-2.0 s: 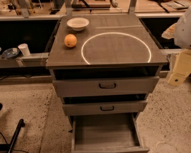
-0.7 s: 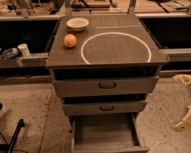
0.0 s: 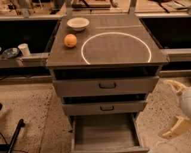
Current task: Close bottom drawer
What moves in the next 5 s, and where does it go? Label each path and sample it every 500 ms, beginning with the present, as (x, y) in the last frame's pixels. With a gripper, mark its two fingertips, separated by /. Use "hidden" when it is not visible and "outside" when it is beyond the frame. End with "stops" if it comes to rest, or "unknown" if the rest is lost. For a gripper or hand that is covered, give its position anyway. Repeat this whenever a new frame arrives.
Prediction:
robot gripper with tan fingers: (164, 82)/(160, 135) (140, 102)/(135, 147) (123, 124)/(124, 152) (118, 124)/(120, 152) (113, 122)/(116, 152) (109, 122)/(113, 152) (108, 126)/(113, 152) (111, 129)/(115, 152) (115, 137)/(115, 150) (120, 146)/(120, 149) (123, 152)/(123, 152)

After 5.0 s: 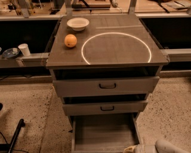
gray drawer with black handle: (107, 134) (107, 134) (107, 134) (107, 134) (107, 133) (106, 131) (106, 129) (105, 126) (105, 124) (104, 123) (104, 122)
robot gripper with tan fingers: (123, 152)/(123, 152) outside outside outside (122, 152)/(122, 152) (119, 149)/(118, 150) (116, 143)/(115, 144) (114, 136)/(114, 138) (114, 131)/(113, 133) (113, 129)/(113, 130) (114, 127)/(113, 128)

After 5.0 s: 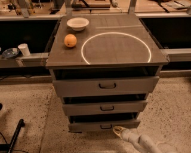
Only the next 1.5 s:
robot gripper with tan fingers: (114, 127)/(113, 128) (116, 126)/(113, 133) (119, 124)/(113, 138) (120, 123)/(113, 141)

